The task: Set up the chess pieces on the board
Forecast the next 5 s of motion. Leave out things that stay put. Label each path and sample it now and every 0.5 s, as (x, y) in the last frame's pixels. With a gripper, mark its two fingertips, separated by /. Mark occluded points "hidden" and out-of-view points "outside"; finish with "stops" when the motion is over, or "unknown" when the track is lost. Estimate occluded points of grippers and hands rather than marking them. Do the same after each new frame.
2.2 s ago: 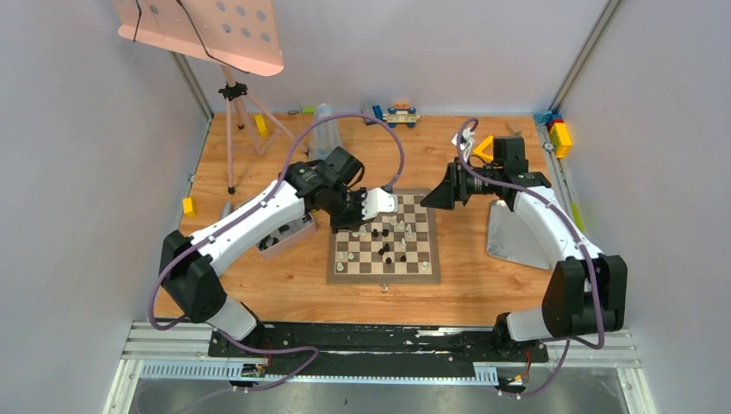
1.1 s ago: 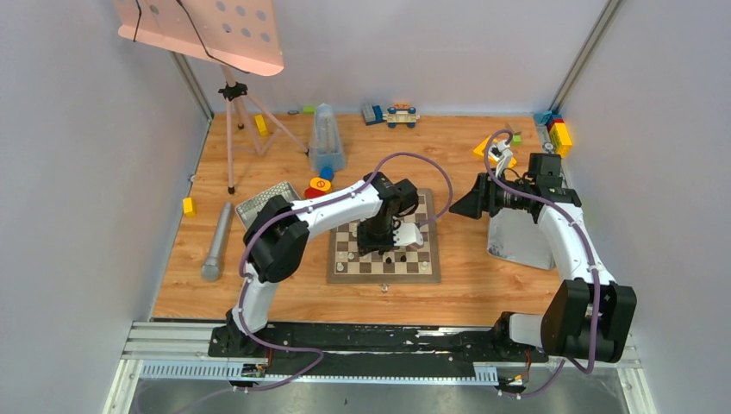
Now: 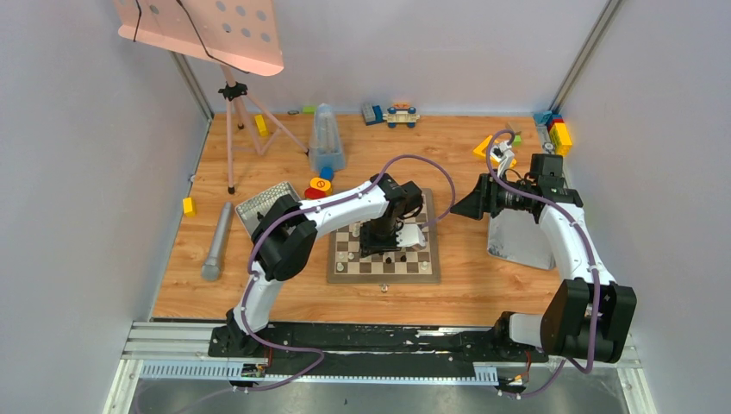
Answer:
robot's left gripper: (363, 254)/(363, 258) (363, 250)/(363, 262) (362, 220)/(365, 240) (332, 191)/(344, 213) (328, 190)/(341, 213) (328, 190)/(341, 213) (328, 190)/(341, 213) (317, 183)/(336, 210) stops
robot's right gripper: (451, 209)/(459, 204) (452, 208)/(460, 204) (454, 207)/(465, 204) (415, 227)/(423, 221) (407, 233)/(415, 227) (407, 232)/(411, 229) (415, 229)/(416, 228) (415, 261)/(415, 259) (408, 266)/(409, 264) stops

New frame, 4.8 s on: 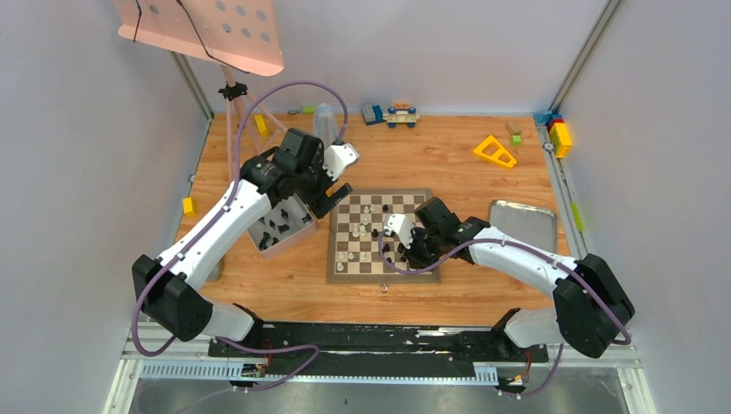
robot's left gripper: (313, 180)/(333, 206) (311, 180)/(331, 206) (311, 180)/(331, 206) (311, 179)/(331, 205) (302, 176)/(324, 202) (280, 168)/(307, 189) stops
robot's right gripper: (411, 267)/(411, 265) (406, 265)/(411, 252) (398, 248)/(404, 239) (399, 245)/(403, 239) (399, 238)/(400, 236) (372, 243)/(372, 241) (348, 270)/(348, 268) (347, 269)/(348, 268) (347, 268)/(347, 266) (345, 269)/(347, 258) (371, 220)/(377, 207)

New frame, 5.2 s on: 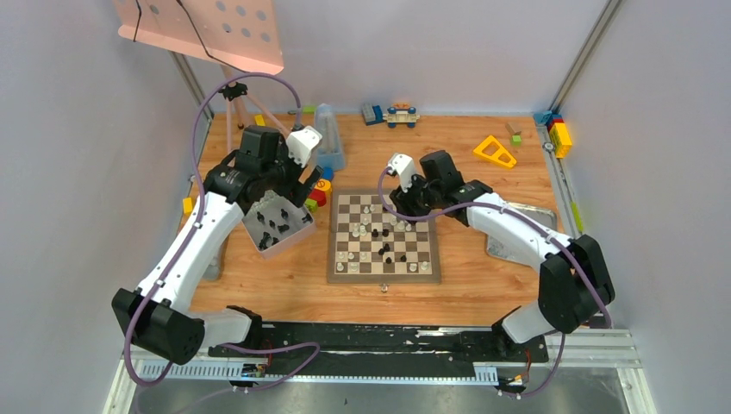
white chess pawn: (408, 226) hidden hidden hidden hidden hidden (424, 255) hidden hidden (424, 255) (424, 255)
robot's right gripper: (397, 215)/(405, 204) (406, 234)/(413, 224) (406, 233)/(412, 225) (407, 228)/(408, 226) (412, 227)/(413, 225) (424, 249)/(425, 248) (424, 252)/(425, 251) (422, 256)/(423, 255) (419, 261)/(426, 250) (405, 234)/(414, 221) (398, 223)/(404, 214)

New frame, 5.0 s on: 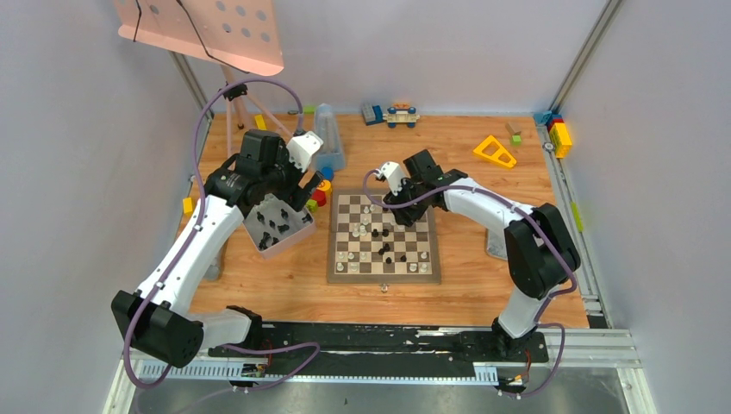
white chess piece: (400, 225) hidden hidden hidden hidden (401, 266) stops
robot's right gripper: (398, 223)/(403, 214) (398, 221)/(400, 218) (404, 225)/(405, 223) (399, 255)/(400, 253) (396, 267)/(397, 265) (396, 267)/(397, 264) (395, 266)/(399, 255) (385, 250)/(390, 239) (384, 247)/(388, 239) (384, 245)/(387, 240) (398, 229)/(399, 227)

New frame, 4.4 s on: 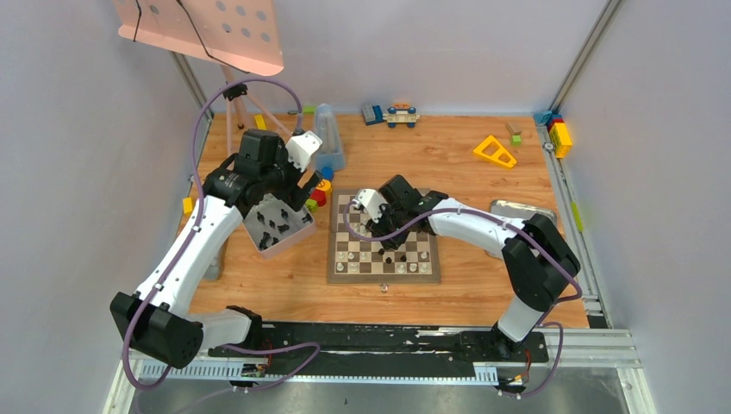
black chess piece: (386, 247) hidden hidden hidden (419, 199) (419, 199) (419, 199) hidden hidden hidden hidden
robot's right gripper: (384, 245)/(387, 239) (394, 234)/(395, 232) (421, 197)/(422, 195) (420, 194)/(422, 193) (416, 200)/(423, 194) (399, 194)/(409, 185) (386, 214)/(393, 205) (381, 225)/(386, 217) (383, 232)/(387, 224) (384, 234)/(386, 230) (389, 228)/(389, 227)

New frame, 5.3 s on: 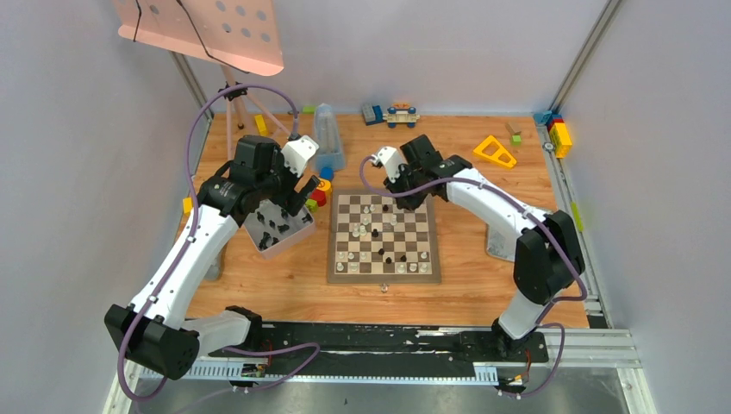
robot's left gripper: (279, 175)/(305, 197) (279, 175)/(305, 197) (279, 175)/(305, 197) (280, 177)/(306, 199) (280, 177)/(305, 200) (279, 177)/(305, 200) (276, 176)/(303, 199) (276, 177)/(303, 200) (276, 178)/(302, 201) (272, 177)/(300, 200) (263, 176)/(293, 198)
robot's right gripper: (400, 206)/(401, 204) (408, 196)/(410, 194) (407, 196)/(408, 195) (407, 198)/(408, 197) (403, 202)/(412, 193) (383, 205)/(390, 195) (375, 233)/(381, 222) (374, 234)/(379, 226) (376, 232)/(377, 230) (366, 207)/(367, 205) (348, 194)/(349, 191)

